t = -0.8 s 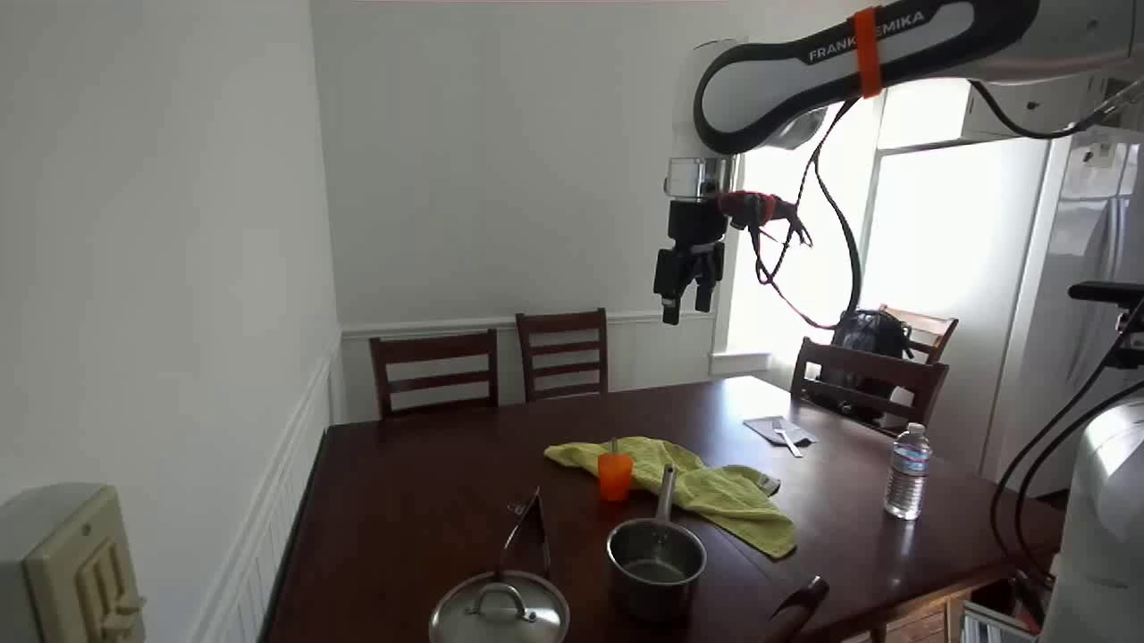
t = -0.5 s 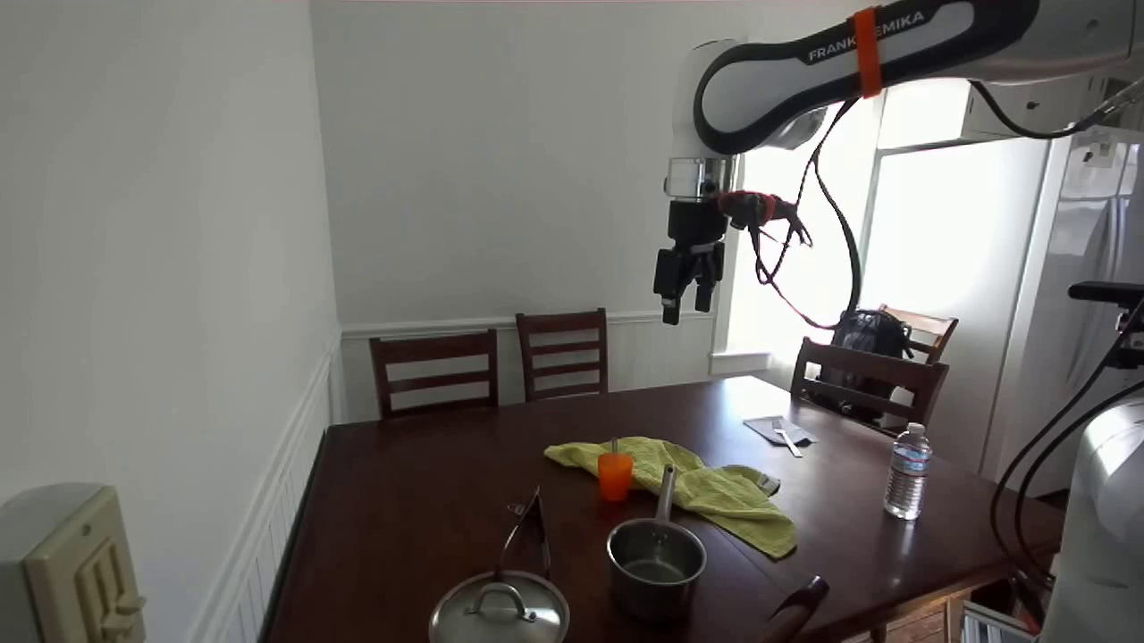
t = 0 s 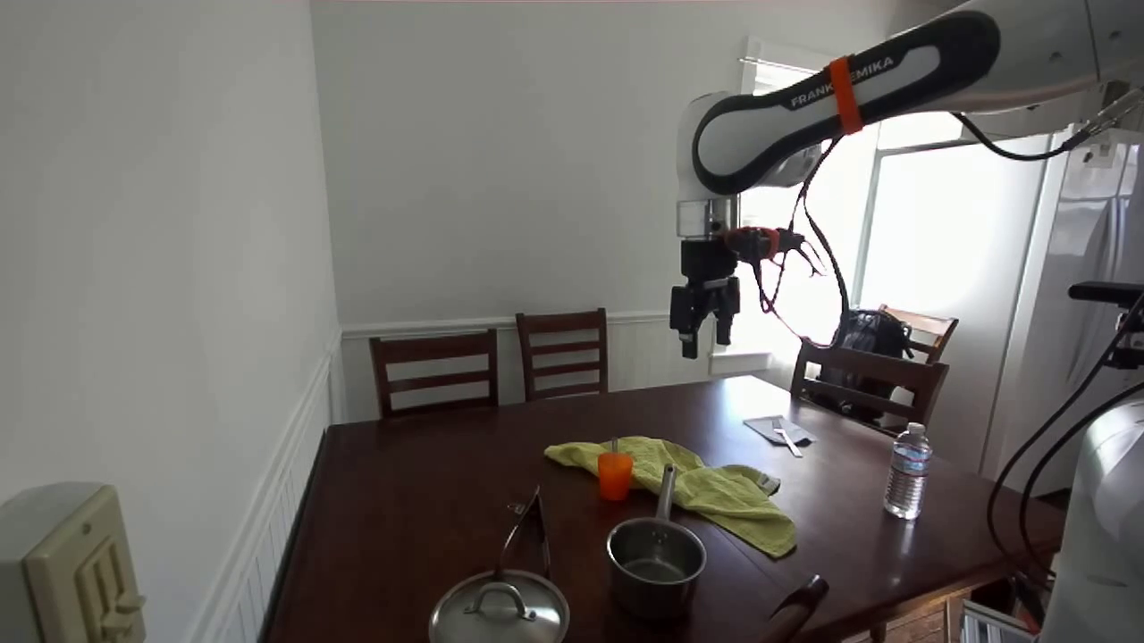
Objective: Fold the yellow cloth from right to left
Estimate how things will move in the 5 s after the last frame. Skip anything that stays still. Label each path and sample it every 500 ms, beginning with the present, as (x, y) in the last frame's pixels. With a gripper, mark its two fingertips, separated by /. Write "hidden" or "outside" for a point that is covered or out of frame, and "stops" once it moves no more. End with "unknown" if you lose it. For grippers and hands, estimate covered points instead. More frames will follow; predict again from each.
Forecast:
yellow cloth: (688, 486) (688, 486) (688, 486) (688, 486) (688, 486) (688, 486) (688, 486) (688, 486) (715, 476) (734, 467) (745, 457)
gripper: (724, 344)/(692, 357) (786, 415)/(750, 426) (791, 423)/(755, 430) (814, 447)/(772, 448) (815, 453)/(773, 453) (796, 468)/(754, 460) (792, 476)/(753, 465) (772, 481)/(752, 475) (797, 450)/(796, 450) (815, 431)/(813, 430) (797, 376)/(796, 375)

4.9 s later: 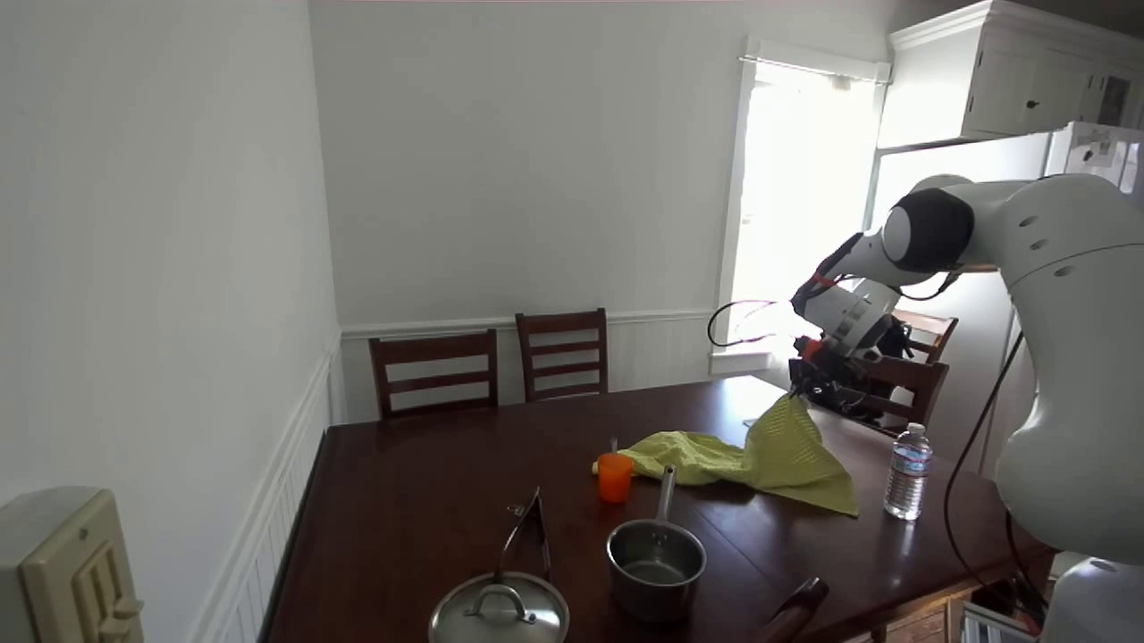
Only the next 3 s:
yellow cloth: (747, 461) (740, 445) (734, 429) (711, 416) (684, 412) (660, 426) (660, 429)
gripper: (795, 400)/(794, 399) (793, 343)/(793, 342) (769, 345)/(769, 344) (758, 338)/(758, 337) (669, 303)/(669, 302) (650, 334)/(649, 333) (647, 356)/(646, 355)

